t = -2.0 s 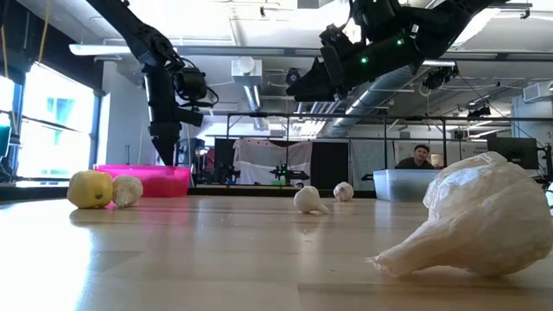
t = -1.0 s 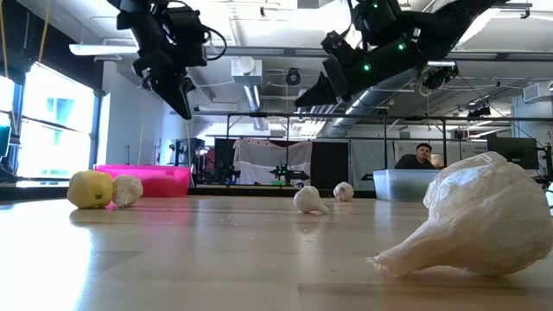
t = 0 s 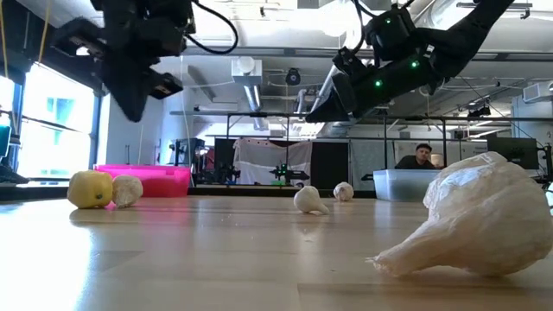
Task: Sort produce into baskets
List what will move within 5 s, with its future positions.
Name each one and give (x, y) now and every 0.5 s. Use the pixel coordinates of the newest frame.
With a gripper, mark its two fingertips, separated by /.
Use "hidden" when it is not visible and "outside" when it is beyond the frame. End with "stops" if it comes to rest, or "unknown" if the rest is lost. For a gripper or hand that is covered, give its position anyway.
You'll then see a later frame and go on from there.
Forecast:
yellow lemon: (90, 189) (90, 189) (90, 189) (91, 187) (95, 185) (106, 187) (107, 189) (106, 182) (124, 163) (139, 154) (143, 157)
white garlic bulb: (126, 191) (126, 191) (126, 191) (127, 191) (129, 191) (134, 191) (138, 191) stops
robot's left gripper: (137, 121)/(136, 120) (120, 124)/(97, 117) (124, 128)/(89, 118) (103, 165)/(64, 161) (99, 182)/(60, 180) (114, 178)/(81, 178) (124, 184)/(94, 186) (122, 192)/(95, 194) (136, 155)/(129, 155) (142, 154)/(146, 155) (143, 151)/(151, 151)
robot's right gripper: (306, 122)/(306, 122) (307, 124)/(307, 124) (310, 131)/(310, 131) stops

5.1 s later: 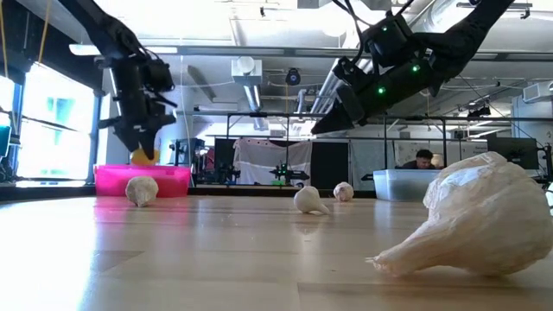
yellow lemon: (144, 157) (145, 165) (147, 169) hidden hidden hidden hidden hidden hidden hidden hidden
white garlic bulb: (142, 191) (142, 191) (142, 191) (142, 191) (142, 191) (142, 191) (142, 191) (142, 191) (142, 191) (142, 191) (144, 164)
robot's left gripper: (141, 156)/(149, 156) (140, 164)/(151, 165) (145, 154)/(157, 155) (151, 168)/(156, 169) (175, 143)/(176, 143) (208, 114)/(208, 114) (209, 114)/(209, 113) (166, 120)/(158, 119) (154, 167)/(127, 170) (159, 184)/(130, 190) (153, 173)/(136, 175)
robot's right gripper: (312, 133)/(312, 133) (312, 134)/(312, 134) (312, 134)/(312, 134) (312, 134)/(312, 134) (312, 124)/(312, 124) (321, 127)/(321, 127) (320, 128)/(323, 130) (319, 127)/(324, 132) (319, 126)/(324, 132) (320, 128)/(324, 133) (322, 130)/(326, 135)

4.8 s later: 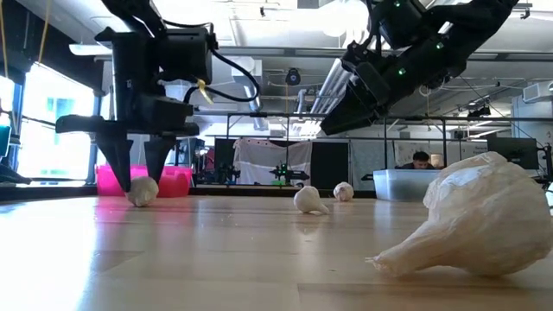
white garlic bulb: (142, 191) (110, 107) (41, 16) hidden hidden hidden hidden hidden hidden hidden hidden
white garlic bulb: (343, 192) (343, 192) (343, 192) (343, 192) (343, 192) (343, 192) (343, 192) (343, 192) (343, 192) (342, 191) (323, 159)
teal plastic basket: (2, 143) (2, 143) (2, 145) (4, 151) (7, 158) stops
robot's left gripper: (154, 187)/(131, 191) (147, 105)/(130, 102) outside outside outside outside (57, 49)/(47, 36) (217, 75)/(217, 74) (232, 88)/(232, 88) (232, 90)/(232, 90) (233, 94)/(233, 94)
robot's right gripper: (321, 129)/(325, 134) (322, 130)/(326, 136) (329, 139)/(333, 145) (330, 139)/(334, 145) (330, 139)/(334, 145) (330, 139)/(334, 146) (337, 152)/(351, 158) (336, 166)/(358, 170) (331, 176)/(355, 180) (337, 194)/(354, 197) (318, 172)/(326, 176)

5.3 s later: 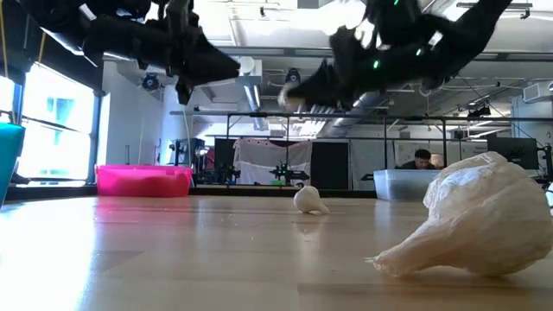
white garlic bulb: (290, 98) (280, 53) (276, 37) (278, 41) (268, 29) (215, 10) (92, 2) hidden hidden hidden hidden
robot's left gripper: (240, 74)/(241, 69) (257, 51)/(255, 30) (279, 43)/(277, 24) (277, 36)/(277, 35) (273, 31)/(273, 31) outside outside outside outside outside outside
robot's right gripper: (289, 99)/(291, 103) (274, 34)/(275, 39) (274, 37)/(274, 42) (274, 41)/(275, 46) (275, 56)/(280, 66) (291, 100)/(295, 103) (297, 108)/(297, 109) (301, 113)/(301, 113) (302, 114)/(302, 114) (302, 113)/(304, 116) (324, 133)/(329, 140)

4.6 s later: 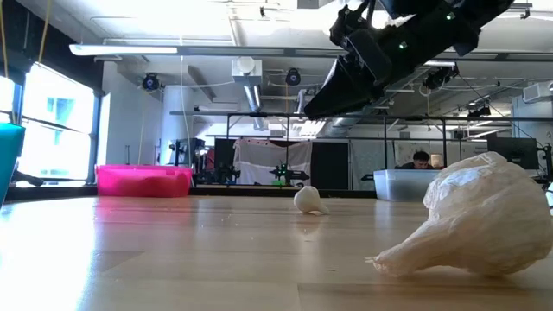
white garlic bulb: (309, 200) (309, 200) (308, 200) (306, 200) (258, 163) (87, 21) hidden (0, 73) hidden hidden hidden
robot's left gripper: outside outside (47, 38)/(47, 38) (177, 51)/(177, 51) (184, 80)/(184, 80) (193, 93)/(193, 93) stops
robot's right gripper: (305, 114)/(308, 118) (324, 141)/(330, 147) (318, 191)/(331, 189) (319, 214)/(326, 212) (274, 177)/(274, 177) (114, 46)/(114, 46) outside (2, 102)/(6, 104) (47, 94)/(72, 99) (163, 177)/(164, 177) (314, 161)/(314, 161)

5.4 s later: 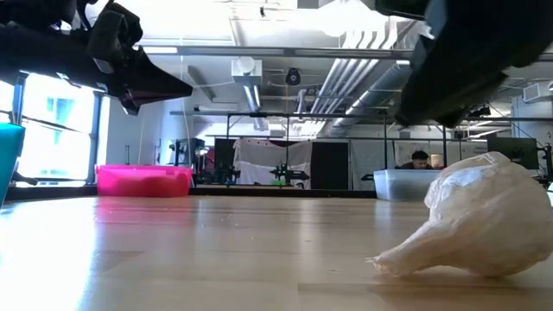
white garlic bulb: (478, 219) (478, 219) (478, 219) (416, 191) (161, 86) (25, 77) hidden hidden hidden hidden hidden
robot's left gripper: (194, 91)/(194, 91) (192, 97)/(192, 97) (191, 103)/(191, 103) stops
robot's right gripper: (404, 120)/(403, 122) (544, 151)/(436, 175) outside/(434, 219) (457, 205)/(424, 204) (163, 70)/(167, 77) outside outside (47, 46)/(69, 58) (202, 131)/(202, 131) (397, 131)/(397, 131) (546, 137)/(548, 138)

